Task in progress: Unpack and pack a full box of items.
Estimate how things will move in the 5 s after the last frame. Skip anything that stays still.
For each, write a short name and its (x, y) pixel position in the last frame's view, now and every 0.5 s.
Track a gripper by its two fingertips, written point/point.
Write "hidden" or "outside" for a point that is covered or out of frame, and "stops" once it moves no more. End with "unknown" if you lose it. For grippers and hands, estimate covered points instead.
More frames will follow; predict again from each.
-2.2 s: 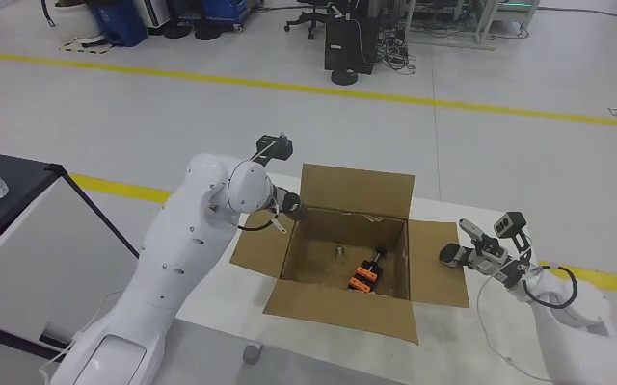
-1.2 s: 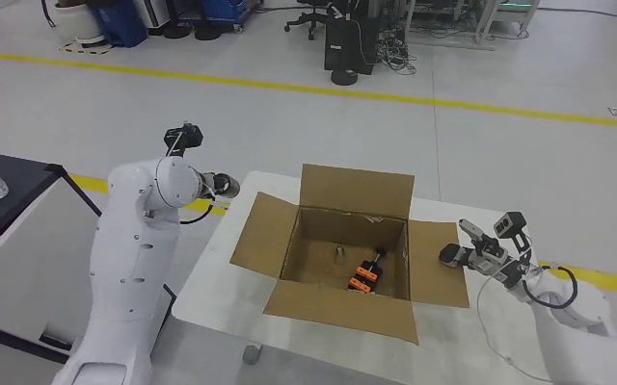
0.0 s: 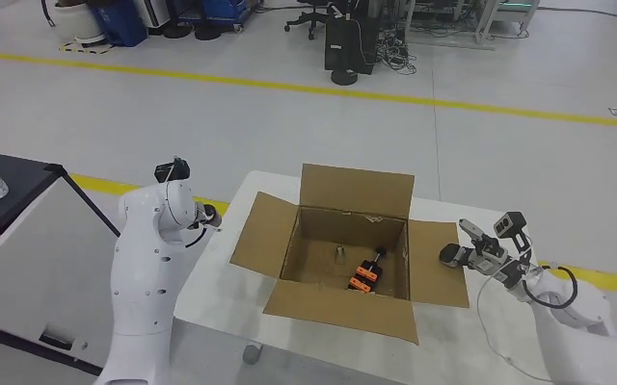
dark metal cylinder: (210, 216) (202, 225) (197, 236) (205, 249) (211, 255) (215, 257) (216, 258) (215, 258) (216, 260) (217, 263) (218, 267)
left gripper: (211, 209)/(207, 218) (202, 218)/(198, 228) (198, 228)/(193, 237) (206, 240)/(199, 247) (211, 245)/(203, 254) (213, 247)/(206, 255) (214, 247)/(206, 256) (213, 248)/(205, 256) (214, 249)/(206, 258) stops

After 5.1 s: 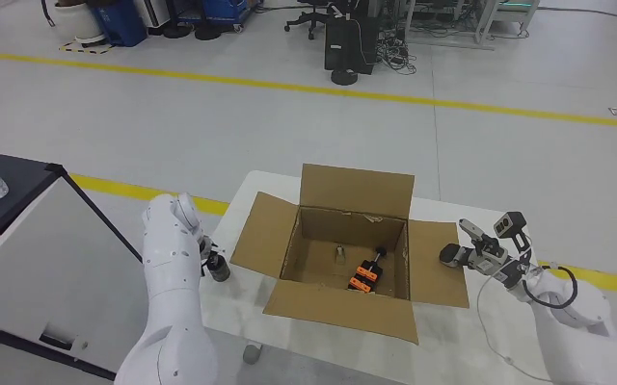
left gripper: (217, 253)/(209, 262) (206, 235)/(202, 244) (199, 200)/(195, 211) (252, 191)/(248, 200) (279, 187)/(278, 193) (281, 187)/(281, 192) (321, 182)/(320, 187) (366, 198)/(364, 204) (385, 212)/(381, 218) (387, 213)/(382, 220) (390, 218)/(386, 223)

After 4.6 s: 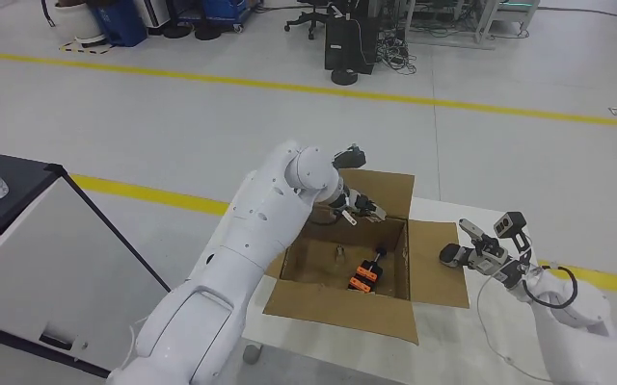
left gripper: (387, 214)/(382, 220) (390, 218)/(387, 224) (374, 220)/(370, 228) (362, 234)/(355, 241) (362, 234)/(355, 241) (367, 242)/(354, 247) (367, 248)/(351, 250) (363, 250)/(344, 249) (363, 253)/(340, 249) (362, 252)/(336, 248) (361, 254)/(334, 249)

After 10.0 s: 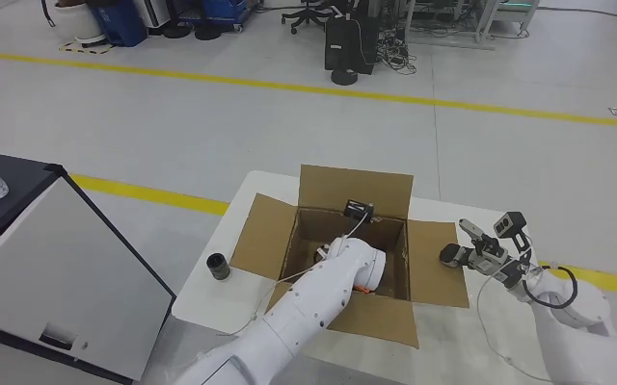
small silver metal fitting: hidden hidden hidden hidden hidden (329, 246) (314, 247) (295, 250) (291, 250) (271, 248) (246, 246)
left gripper: (353, 260)/(329, 248) (352, 259)/(329, 248) (350, 257)/(333, 249) (345, 256)/(335, 251) (344, 254)/(335, 249) (337, 248)/(326, 241) (319, 245)/(308, 239) (300, 248)/(289, 243) (296, 248)/(285, 244) (277, 246)/(264, 241) (253, 242)/(238, 239)

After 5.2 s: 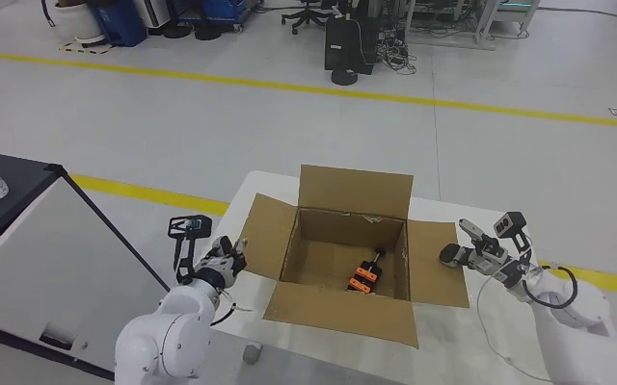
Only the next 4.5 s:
small silver metal fitting: (236, 245) (209, 252) (208, 264) (223, 278) (229, 284) (228, 286) (228, 289) (228, 292) (232, 297) (232, 297)
left gripper: (244, 241)/(228, 238) (215, 247)/(199, 247) (214, 261)/(199, 260) (229, 277)/(214, 274) (235, 282)/(219, 280) (234, 285)/(219, 282) (233, 287)/(218, 283) (233, 290)/(219, 286) (238, 294)/(223, 290) (239, 295)/(222, 290)

